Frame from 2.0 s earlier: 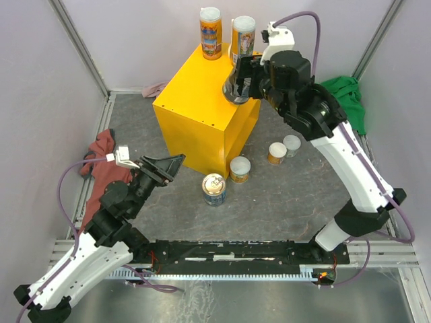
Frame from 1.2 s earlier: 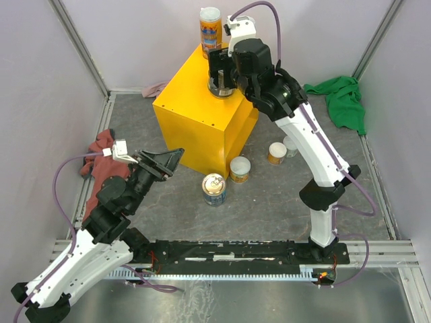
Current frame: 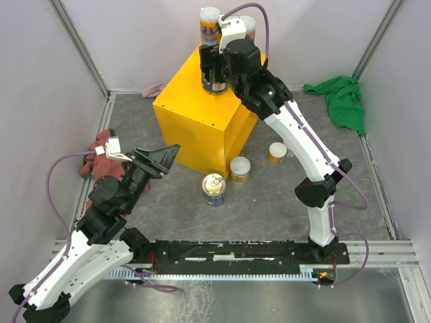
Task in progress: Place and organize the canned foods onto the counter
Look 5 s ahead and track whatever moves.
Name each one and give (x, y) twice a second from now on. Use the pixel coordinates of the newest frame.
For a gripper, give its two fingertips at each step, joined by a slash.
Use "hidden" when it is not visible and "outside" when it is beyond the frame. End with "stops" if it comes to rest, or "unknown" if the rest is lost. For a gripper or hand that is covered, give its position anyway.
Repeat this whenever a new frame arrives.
dark blue tin can: (214, 71) (213, 71) (214, 73) (214, 73) (213, 73) (213, 76) (214, 78) (215, 79) (215, 80) (213, 81) (211, 81)
robot's left gripper: (171, 147)/(179, 144) (167, 144)/(174, 141) (173, 134)/(181, 131) (184, 122)/(194, 120) (189, 114)/(202, 114) (197, 104)/(213, 106) (200, 101)/(216, 104) (201, 97)/(218, 98) (200, 96)/(217, 97) (198, 97)/(216, 98) (196, 97)/(213, 98)
robot's right gripper: (202, 65)/(228, 59) (198, 69)/(226, 62) (199, 69)/(226, 63) (200, 69)/(227, 62) (199, 70)/(225, 63) (199, 72)/(224, 65) (200, 77)/(226, 69) (202, 80)/(227, 72) (202, 80)/(227, 72) (199, 82)/(225, 72) (198, 80)/(224, 69)

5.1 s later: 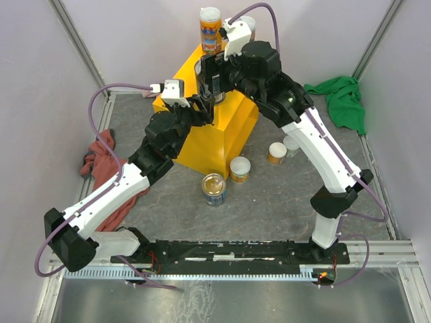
dark blue tin can: (210, 81) (210, 79) (209, 74) (206, 66) (202, 59) (201, 55) stops
robot's left gripper: (194, 97)/(212, 97) (193, 96)/(211, 96) (195, 91)/(213, 90) (197, 84)/(215, 82) (190, 75)/(208, 72) (191, 73)/(207, 70) (193, 74)/(209, 71) (180, 87)/(197, 85) (181, 114)/(197, 112) (177, 133)/(193, 131) (171, 147)/(187, 145)
robot's right gripper: (198, 77)/(224, 66) (206, 76)/(234, 66) (237, 88)/(266, 82) (245, 118)/(271, 113) (246, 130)/(271, 125) (244, 134)/(268, 130) (243, 136)/(267, 132) (243, 148)/(267, 144) (241, 177)/(263, 169) (230, 194)/(251, 183) (216, 202)/(236, 190)

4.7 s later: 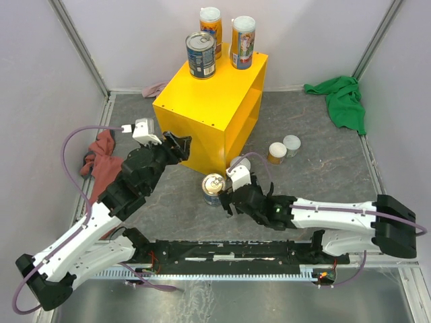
blue tin can with pull tab: (214, 189) (214, 189) (214, 189) (213, 189) (213, 190) (213, 195) (215, 205) (221, 218) (227, 228) (223, 227) (217, 205)
robot's left gripper: (174, 139)/(189, 137) (172, 155)/(187, 152) (176, 171)/(189, 169) (177, 176)/(191, 174) (177, 179)/(190, 176) (176, 180)/(188, 177) (176, 185)/(188, 181) (176, 188)/(188, 184) (180, 188)/(190, 184) (181, 184)/(192, 181) (182, 183)/(193, 179)
robot's right gripper: (224, 201)/(244, 189) (211, 201)/(231, 189) (205, 195)/(225, 184) (203, 192)/(223, 182) (203, 194)/(222, 184) (203, 202)/(222, 190) (206, 210)/(224, 198) (214, 226)/(232, 210) (221, 233)/(240, 215) (211, 234)/(234, 215) (203, 208)/(231, 188)

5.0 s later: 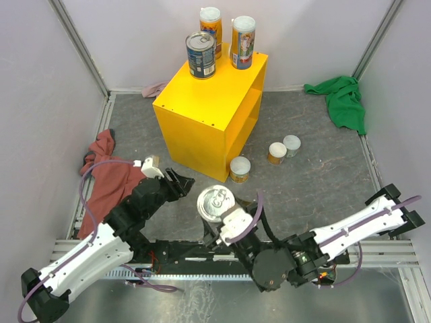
blue tin can with pull tab: (216, 209) (235, 140) (212, 117) (207, 98) (220, 80) (223, 67) (225, 63) (229, 61) (231, 60) (233, 61) (234, 62)
robot's left gripper: (182, 183)/(193, 180) (184, 178)/(194, 175) (183, 174)/(193, 170) (182, 171)/(192, 168) (185, 167)/(195, 165) (186, 169)/(196, 166) stops
robot's right gripper: (203, 213)/(230, 193) (217, 143)/(250, 129) (200, 120)/(232, 104) (196, 97)/(223, 85) (211, 76)/(237, 69) (212, 63)/(237, 57) (215, 61)/(240, 53) (220, 58)/(245, 51) (222, 57)/(247, 50) (223, 58)/(248, 51) (223, 61)/(250, 54)

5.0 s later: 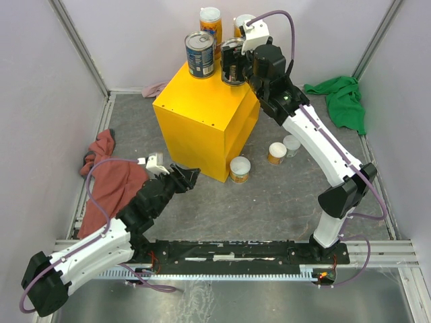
robot's left gripper: (188, 170)/(198, 169) (189, 171)/(198, 169) (189, 171)/(199, 169) (189, 174)/(198, 172) (186, 177)/(195, 175) stops
robot's right gripper: (223, 61)/(250, 54) (223, 62)/(250, 55) (230, 54)/(258, 47) (259, 82)/(289, 79) (278, 137)/(303, 143) (274, 152)/(297, 161) (271, 154)/(293, 163) (269, 148)/(290, 157) (269, 149)/(289, 158) (269, 148)/(289, 157) (271, 148)/(287, 155)

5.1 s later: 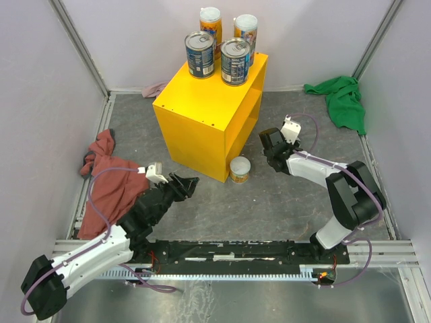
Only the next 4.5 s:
small orange can with white lid: hidden (275, 161) (273, 166) hidden (269, 146) (256, 124) (225, 103) (197, 99) (196, 94) (194, 92)
robot's right gripper: (271, 149)/(287, 155) (271, 153)/(287, 159) (267, 163)/(284, 167) (264, 168)/(283, 168) (259, 146)/(281, 144) (247, 123)/(270, 118) (212, 103)/(237, 96) (186, 98)/(210, 89) (189, 89)/(211, 82) (184, 89)/(206, 82)

